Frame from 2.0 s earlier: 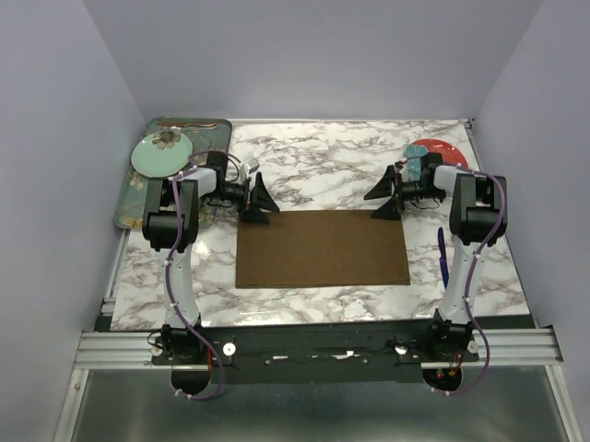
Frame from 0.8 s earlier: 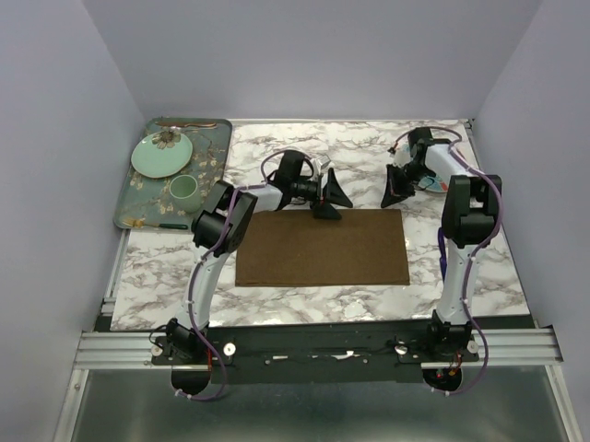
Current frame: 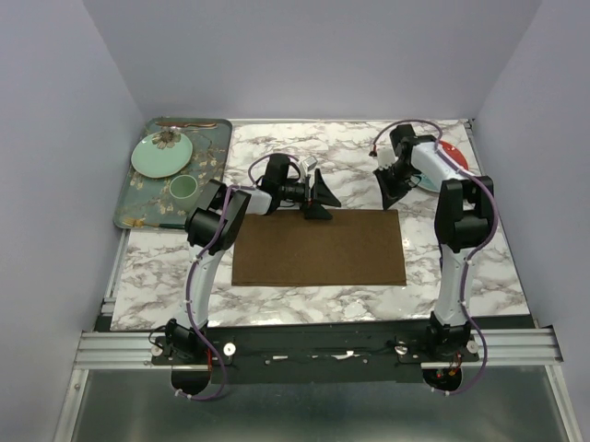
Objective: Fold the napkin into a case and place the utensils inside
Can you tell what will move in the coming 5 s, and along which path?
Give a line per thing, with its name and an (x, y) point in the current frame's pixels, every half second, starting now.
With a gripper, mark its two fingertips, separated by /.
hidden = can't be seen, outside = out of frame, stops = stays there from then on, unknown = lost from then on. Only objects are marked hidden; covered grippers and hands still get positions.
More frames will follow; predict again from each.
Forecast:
robot's left gripper: (331, 214)/(339, 203) (331, 214)/(339, 203) (314, 214)/(322, 202) (272, 215)/(278, 206) (264, 221)/(271, 213) (269, 195)/(281, 198) (271, 230)/(281, 239) (263, 240)/(267, 243) (244, 211)/(260, 220) (240, 236)/(255, 239) (254, 235)/(262, 237)
robot's right gripper: (384, 208)/(384, 208) (384, 212)/(384, 212) (390, 213)/(390, 213) (391, 213)/(391, 213) (391, 213)/(391, 213) (388, 204)/(388, 204) (374, 205)/(388, 197) (368, 231)/(378, 227) (365, 220)/(377, 216) (377, 235)/(388, 232) (377, 239)/(386, 238)

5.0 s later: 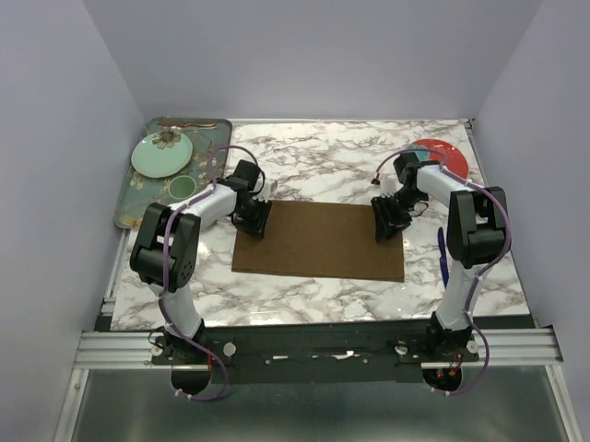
brown cloth napkin: (318, 240) (315, 231) (315, 231) (314, 230) (314, 230) (326, 231) (341, 233) stops
robot's left gripper: (254, 235)/(262, 237) (242, 213)/(259, 217) (233, 221)/(250, 224) (235, 223)/(242, 224) (238, 222)/(238, 222) (292, 216)/(292, 216) (345, 226)/(345, 226) (332, 208)/(347, 210) (287, 219)/(303, 222) stops
robot's right gripper: (377, 239)/(386, 238) (373, 222)/(382, 221) (385, 227)/(397, 227) (389, 231)/(403, 231) (389, 234)/(403, 234) (388, 235)/(401, 236) (384, 233)/(395, 236) (380, 229)/(390, 232) (377, 224)/(384, 228) (369, 233)/(374, 236) (368, 238)/(372, 241)

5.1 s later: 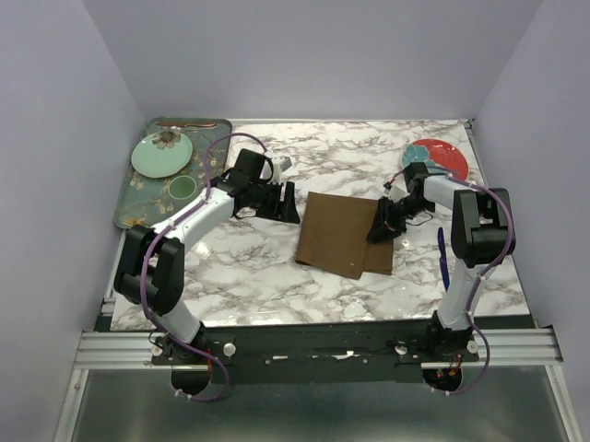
robot's left gripper: (284, 218)/(299, 221) (283, 218)/(299, 220) (282, 218)/(298, 221) (281, 218)/(297, 221) (280, 217)/(296, 220) (277, 216)/(293, 218) (276, 216)/(292, 219) (274, 220)/(290, 222) stops
robot's right gripper: (367, 239)/(372, 241) (365, 239)/(369, 242) (365, 236)/(369, 238) (366, 229)/(371, 231) (365, 231)/(368, 232) (367, 227)/(367, 227) (364, 227)/(372, 230) (361, 237)/(368, 239) stops

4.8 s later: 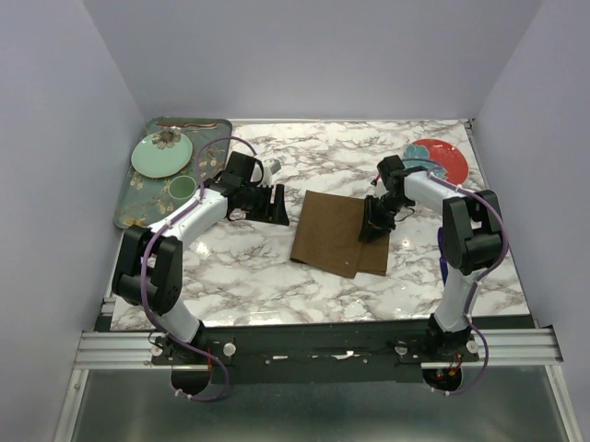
brown cloth napkin: (340, 234) (339, 234) (338, 234) (335, 235) (322, 239) (309, 244) (304, 246) stops
robot's left gripper: (272, 220)/(288, 222) (271, 221)/(287, 223) (273, 217)/(289, 221) (319, 230)/(330, 237) (293, 244)/(298, 248) (302, 236)/(312, 249) (314, 250)/(322, 261) (314, 251)/(321, 261) (316, 253)/(318, 256) (314, 252)/(317, 257) (320, 249)/(320, 249)
robot's right gripper: (360, 239)/(367, 241) (362, 242)/(363, 242) (357, 235)/(362, 236) (378, 238)/(382, 239) (363, 255)/(365, 256) (352, 246)/(359, 250) (349, 251)/(356, 255) stops

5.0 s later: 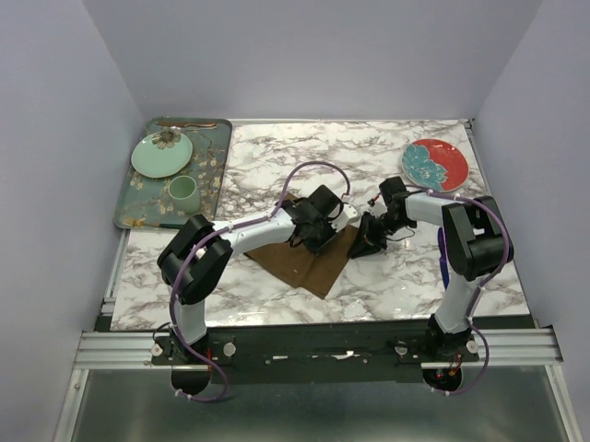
brown cloth napkin: (303, 246) (305, 247) (307, 248) (308, 248) (309, 247) (310, 247) (310, 247) (310, 247) (311, 250) stops
robot's left gripper: (320, 249)/(320, 249) (334, 246)/(334, 246) (335, 252)/(335, 252) (336, 254)/(336, 254) (342, 248)/(342, 248) (334, 242)/(346, 253) (290, 236)/(300, 245) (267, 250)/(275, 255) (268, 231)/(278, 239) (271, 208)/(282, 217) (272, 239)/(280, 242)
robot's right gripper: (349, 255)/(352, 257) (349, 255)/(352, 257) (351, 255)/(354, 257) (360, 254)/(362, 255) (359, 254)/(361, 255) (362, 251)/(365, 252) (360, 231)/(363, 232) (352, 235)/(354, 236) (359, 264)/(362, 265) (342, 204)/(348, 202) (345, 240)/(349, 238)

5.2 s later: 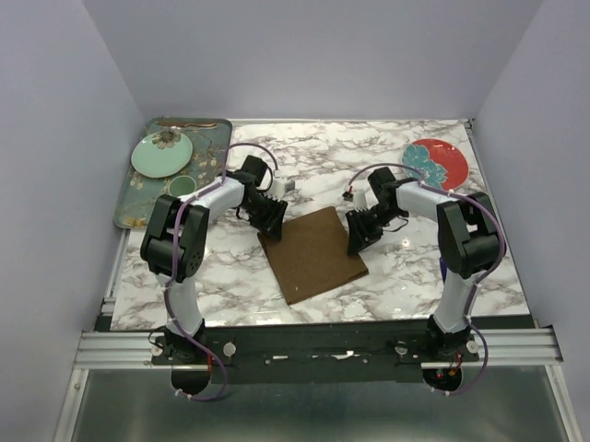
robot's left gripper: (273, 235)/(281, 239) (268, 170)/(289, 188) (295, 187)/(311, 190) (310, 221)/(318, 211) (304, 227)/(311, 214) (286, 230)/(294, 218) (293, 214)/(304, 208) (321, 231)/(321, 231) (317, 235)/(317, 235) stops
robot's right gripper: (349, 255)/(353, 253) (341, 198)/(357, 184) (313, 178)/(319, 176) (309, 200)/(314, 214) (310, 211)/(317, 225) (312, 210)/(321, 224) (319, 209)/(329, 219) (323, 234)/(333, 247) (310, 231)/(319, 247) (314, 238)/(323, 250) (305, 239)/(313, 249)

